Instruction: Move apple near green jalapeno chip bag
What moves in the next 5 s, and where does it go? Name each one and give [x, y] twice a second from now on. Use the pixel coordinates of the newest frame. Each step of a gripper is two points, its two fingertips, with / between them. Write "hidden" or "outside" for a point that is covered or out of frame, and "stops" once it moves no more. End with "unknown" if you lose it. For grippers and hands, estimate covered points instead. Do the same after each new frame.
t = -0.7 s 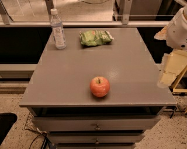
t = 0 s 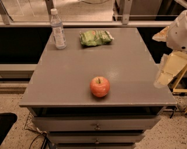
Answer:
robot gripper: [153, 38]/[157, 86] [142, 44]/[146, 88] [132, 50]/[135, 90] [121, 55]/[123, 92] [113, 56]/[113, 94] [107, 58]/[106, 98] [103, 59]/[101, 100] [100, 64]/[98, 101] [97, 69]/[95, 97] [94, 73]/[93, 93] [93, 73]/[92, 93]

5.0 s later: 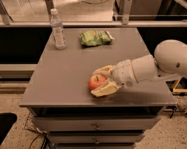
red apple: [98, 84] [106, 71] [114, 58] [121, 45] [124, 40] [125, 34] [127, 30] [128, 30] [127, 36] [126, 42] [124, 44]
robot gripper: [93, 73]/[92, 93] [101, 61]/[100, 79] [108, 49]/[109, 66] [116, 37]/[116, 53] [120, 31]/[119, 45] [122, 26]/[120, 39] [124, 22]/[121, 34] [126, 21]/[122, 34] [127, 28]/[121, 40] [126, 34]/[119, 46] [124, 36]/[117, 47]

